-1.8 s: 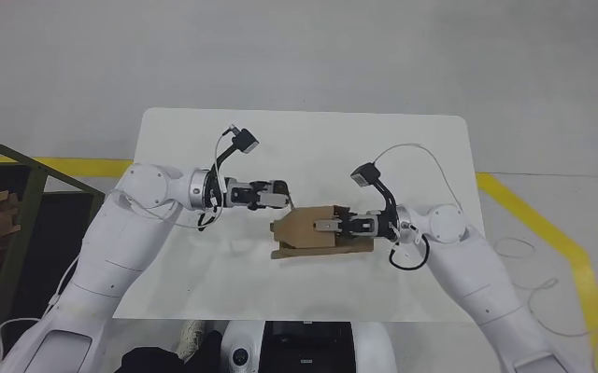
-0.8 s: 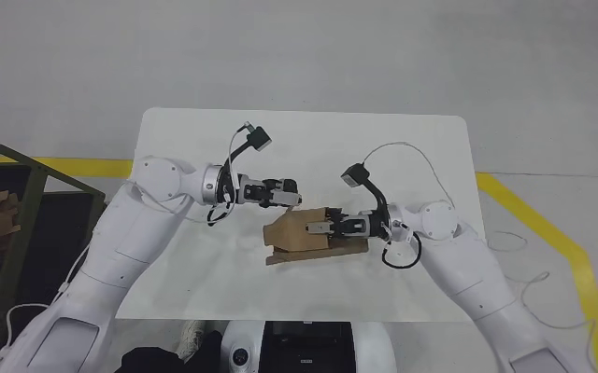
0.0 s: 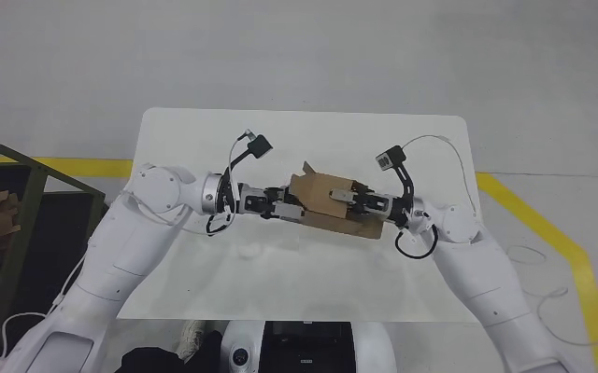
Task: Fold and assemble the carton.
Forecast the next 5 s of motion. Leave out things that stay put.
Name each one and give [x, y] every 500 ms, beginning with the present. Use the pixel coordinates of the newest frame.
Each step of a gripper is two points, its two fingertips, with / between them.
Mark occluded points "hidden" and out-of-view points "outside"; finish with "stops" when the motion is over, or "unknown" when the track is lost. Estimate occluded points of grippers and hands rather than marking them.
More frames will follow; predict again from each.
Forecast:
brown cardboard carton: [331, 202] [331, 196] [331, 190] [333, 184] [339, 183] [345, 183] [350, 190] [350, 193] [350, 194] [351, 194] [347, 199]
robot's left gripper: [298, 201]/[302, 214] [303, 203]/[307, 217] [311, 210]/[315, 223] [314, 212]/[318, 225] [314, 211]/[318, 224] [294, 198]/[296, 206] [281, 196]/[285, 198] [288, 200]/[301, 200] [297, 199]/[309, 201] [290, 195]/[298, 196] [287, 199]/[297, 198]
robot's right gripper: [330, 192]/[329, 192] [334, 180]/[334, 180] [335, 173]/[335, 173] [328, 179]/[327, 179] [325, 181]/[325, 181] [349, 174]/[348, 174] [354, 181]/[354, 181] [352, 187]/[352, 187] [352, 186]/[352, 186] [355, 187]/[355, 187] [352, 191]/[351, 191]

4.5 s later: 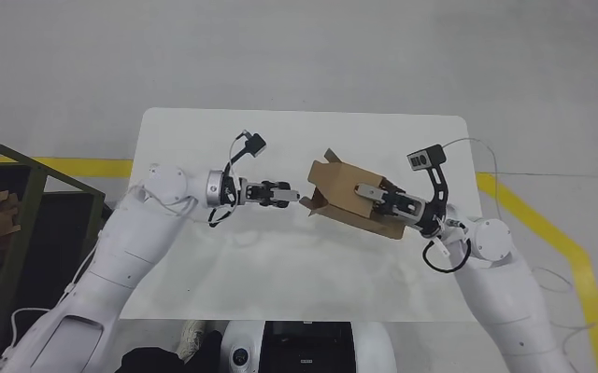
brown cardboard carton: [351, 194] [347, 199] [343, 199] [339, 200] [349, 196] [352, 194] [352, 193] [351, 195] [343, 200] [336, 203] [354, 195]
robot's left gripper: [290, 195]/[298, 196] [287, 199]/[297, 198] [303, 202]/[315, 205] [303, 199]/[314, 202] [300, 203]/[310, 206] [297, 205]/[306, 210] [294, 199]/[301, 204] [296, 200]/[306, 203] [302, 200]/[311, 205] [304, 198]/[313, 204] [283, 181]/[284, 198]
robot's right gripper: [355, 187]/[355, 187] [352, 191]/[351, 191] [345, 194]/[344, 194] [342, 197]/[341, 197] [353, 187]/[353, 187] [357, 185]/[356, 185] [359, 183]/[359, 183] [353, 188]/[353, 188] [347, 190]/[347, 190] [338, 201]/[338, 201] [361, 184]/[360, 185]

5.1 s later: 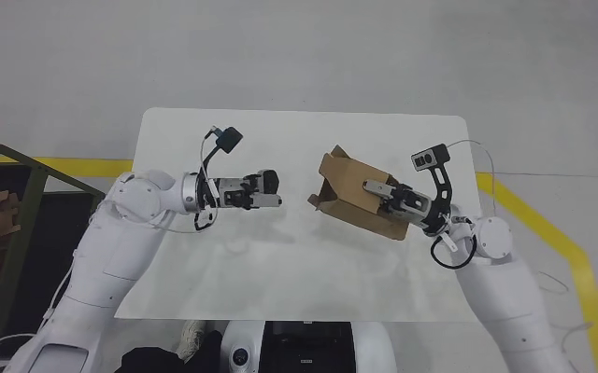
brown cardboard carton: [359, 193] [360, 192] [361, 192] [362, 191] [362, 191] [359, 193] [356, 195] [349, 200] [342, 204] [336, 208] [334, 210]
robot's left gripper: [278, 181]/[279, 203] [274, 182]/[276, 209] [285, 168]/[281, 216] [298, 167]/[300, 225] [296, 170]/[296, 232] [291, 172]/[285, 237] [307, 191]/[295, 256] [316, 198]/[301, 264] [318, 198]/[301, 263] [317, 196]/[300, 263] [317, 203]/[303, 253]
robot's right gripper: [364, 183]/[363, 183] [366, 180]/[366, 180] [366, 180]/[366, 180] [366, 180]/[366, 180] [366, 180]/[366, 180] [366, 180]/[366, 180] [361, 183]/[360, 183] [352, 193]/[352, 193] [341, 200]/[341, 200] [337, 203]/[337, 203] [335, 204]/[335, 204]

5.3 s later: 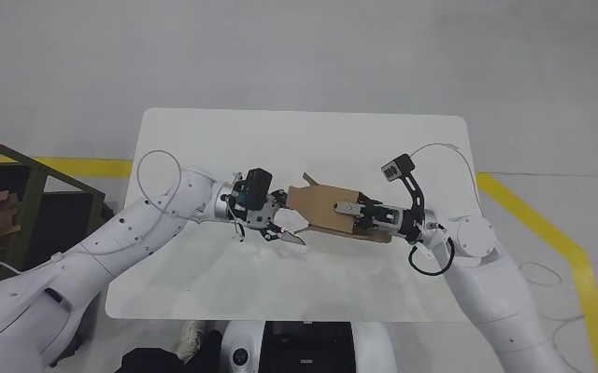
brown cardboard carton: [333, 211] [331, 214] [330, 215] [330, 215] [330, 214] [334, 211] [338, 213] [330, 225] stops
robot's left gripper: [315, 200]/[302, 248] [313, 200]/[303, 241] [313, 199]/[303, 237] [313, 205]/[307, 228] [316, 214]/[312, 228] [315, 213]/[312, 226] [294, 185]/[294, 201] [282, 146]/[285, 206] [281, 137]/[287, 195] [295, 153]/[295, 216] [304, 158]/[303, 223]
robot's right gripper: [334, 205]/[334, 205] [332, 210]/[332, 210] [332, 211]/[332, 211] [331, 211]/[331, 211] [331, 208]/[331, 208] [333, 206]/[333, 206] [341, 205]/[340, 205] [329, 222]/[329, 222] [321, 231]/[320, 231] [327, 219]/[327, 219] [326, 222]/[325, 222]

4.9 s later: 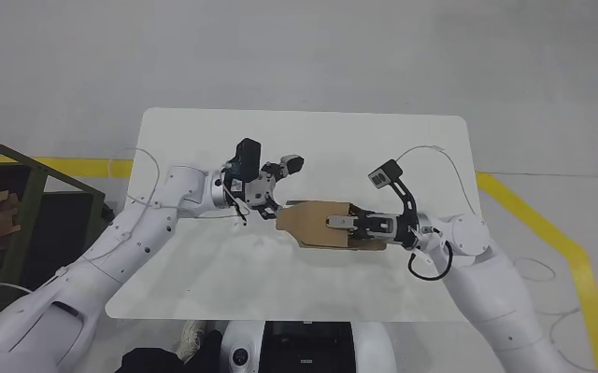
brown cardboard carton: [327, 226] [334, 219] [330, 223] [327, 226] [324, 230] [329, 227] [331, 223] [329, 220] [328, 220] [337, 213] [337, 212]
robot's left gripper: [303, 159]/[301, 224] [281, 146]/[283, 213] [279, 139]/[285, 196] [293, 150]/[297, 209] [300, 152]/[303, 212] [301, 152]/[304, 214] [287, 154]/[292, 215] [297, 161]/[299, 224] [301, 161]/[303, 224] [295, 156]/[298, 220] [274, 149]/[279, 216]
robot's right gripper: [326, 221]/[326, 221] [333, 214]/[333, 214] [324, 225]/[323, 226] [325, 222]/[325, 222] [323, 227]/[323, 227] [323, 227]/[322, 227] [339, 206]/[338, 206] [327, 212]/[327, 212] [325, 215]/[325, 215] [336, 206]/[336, 206] [333, 204]/[333, 204]

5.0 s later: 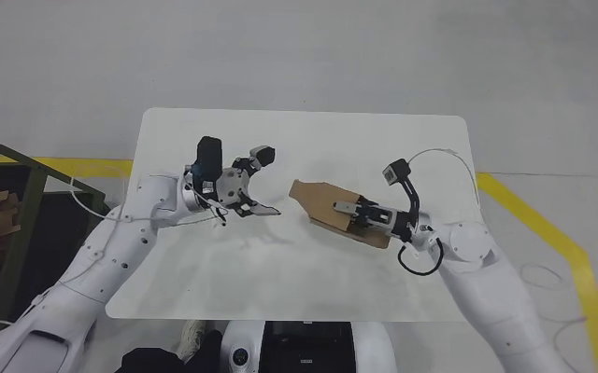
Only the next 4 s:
brown cardboard carton: [337, 212] [331, 217] [331, 221] [331, 224] [331, 225] [331, 226] [323, 226] [316, 227] [306, 223]
robot's left gripper: [274, 149]/[279, 216] [278, 144]/[286, 205] [286, 144]/[292, 204] [294, 151]/[298, 212] [302, 155]/[304, 217] [304, 155]/[307, 217] [294, 148]/[299, 208] [259, 157]/[267, 217] [246, 185]/[252, 244]
robot's right gripper: [333, 204]/[333, 204] [323, 212]/[323, 212] [324, 215]/[324, 215] [322, 217]/[322, 217] [320, 220]/[319, 220] [319, 220]/[319, 220] [319, 219]/[319, 219] [304, 224]/[304, 224] [291, 218]/[291, 219]

